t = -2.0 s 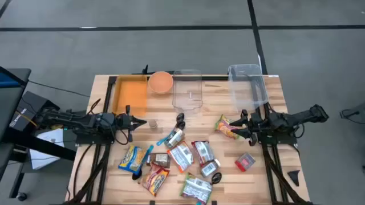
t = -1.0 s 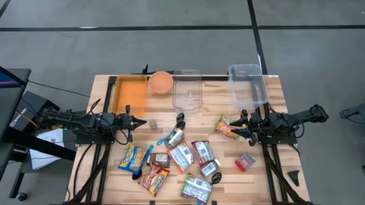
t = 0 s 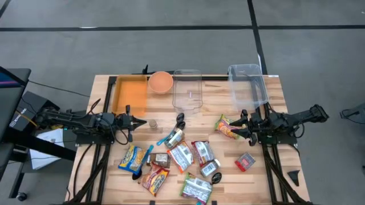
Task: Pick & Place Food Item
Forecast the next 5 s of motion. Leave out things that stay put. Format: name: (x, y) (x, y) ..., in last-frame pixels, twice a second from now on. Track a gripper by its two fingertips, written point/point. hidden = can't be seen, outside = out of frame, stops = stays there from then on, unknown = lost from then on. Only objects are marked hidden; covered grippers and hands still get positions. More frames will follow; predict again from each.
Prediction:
robot's left gripper: (147, 122)/(147, 122) (147, 121)/(147, 122) (147, 118)/(147, 118) (141, 111)/(141, 111) (114, 97)/(114, 97) (113, 98)/(114, 100) (131, 96)/(138, 114) (136, 97)/(142, 116) (158, 94)/(164, 113) (157, 80)/(163, 98) (149, 122)/(147, 140)
robot's right gripper: (231, 130)/(229, 125) (231, 130)/(229, 125) (231, 125)/(230, 120) (237, 118)/(235, 113) stops

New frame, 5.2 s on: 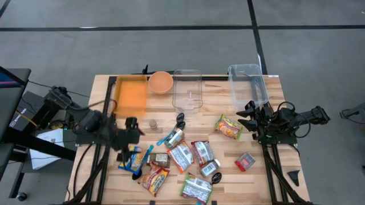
blue and yellow snack bag: (133, 159) (133, 159) (133, 159) (133, 159) (133, 159) (134, 160) (134, 159) (132, 158) (137, 157) (150, 148) (163, 139)
robot's left gripper: (144, 136)/(141, 152) (133, 140)/(135, 153) (131, 148)/(134, 158) (128, 152)/(131, 160) (131, 153)/(133, 157) (134, 154)/(135, 156) (133, 151)/(136, 159) (132, 155)/(132, 157) (137, 152)/(137, 152) (140, 150)/(140, 150) (154, 144)/(154, 144)
robot's right gripper: (238, 120)/(237, 113) (239, 119)/(237, 113) (241, 118)/(240, 111) (243, 116)/(243, 109) stops

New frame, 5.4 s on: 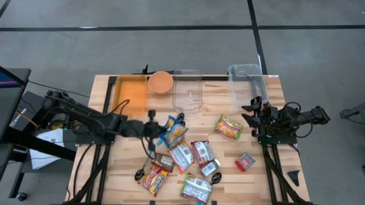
blue and yellow snack bag: (173, 132) (186, 110) (188, 107) (183, 110) (181, 116) (180, 114) (182, 116) (182, 118) stops
robot's left gripper: (171, 128)/(171, 128) (182, 110)/(182, 110) (184, 106)/(184, 106) (178, 111)/(178, 111) (176, 116)/(176, 116) (180, 115)/(180, 115) (181, 118)/(181, 118) (181, 120)/(181, 120) stops
robot's right gripper: (242, 114)/(242, 107) (241, 108)/(242, 102) (240, 103)/(241, 97) (198, 109)/(200, 102) (198, 110)/(200, 103) (198, 111)/(199, 103) (194, 114)/(195, 105) (192, 116)/(191, 108) (191, 116)/(190, 107) (187, 117)/(186, 109) (187, 114)/(187, 113)

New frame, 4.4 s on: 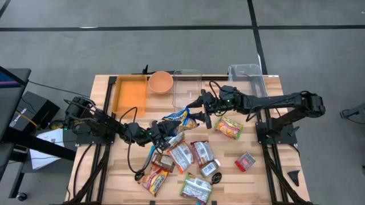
blue and yellow snack bag: (182, 121) (182, 121) (182, 120) (181, 118) (182, 117) (186, 116) (188, 115) (196, 108) (216, 89) (233, 76) (247, 74)
robot's left gripper: (181, 122)/(181, 122) (181, 121)/(181, 121) (181, 120)/(181, 120) (180, 114)/(181, 115) (174, 114)/(176, 117) (163, 109)/(166, 114) (156, 103)/(161, 110) stops
robot's right gripper: (187, 116)/(186, 108) (187, 115)/(187, 112) (187, 114)/(187, 113) (187, 113)/(187, 113) (187, 114)/(187, 113) (192, 113)/(192, 113) (193, 113)/(192, 113) (197, 101)/(197, 101) (216, 86)/(217, 85) (242, 74)/(243, 74) (253, 72)/(253, 72)

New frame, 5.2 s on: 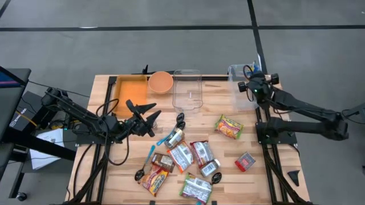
blue and yellow snack bag: (252, 73) hidden hidden hidden (244, 87) stops
robot's right gripper: (254, 73)/(254, 73) (250, 75)/(250, 75) (250, 76)/(250, 76) (249, 76)/(250, 76) (246, 75)/(250, 74) (243, 75)/(249, 73) (232, 81)/(237, 77) (221, 103)/(222, 97) (219, 110)/(220, 103) (217, 113)/(218, 106) (217, 112)/(217, 105)

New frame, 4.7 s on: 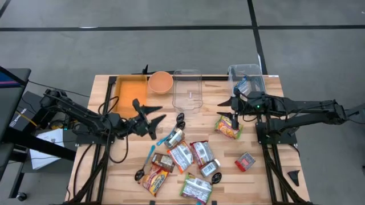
robot's left gripper: (163, 108)/(167, 115) (163, 107)/(166, 114) (163, 108)/(164, 115) (161, 105)/(163, 114) (154, 119)/(155, 130) (150, 115)/(153, 127) (154, 119)/(156, 130) (157, 119)/(158, 125) (158, 115)/(159, 120) (143, 84)/(148, 88) (132, 71)/(137, 73)

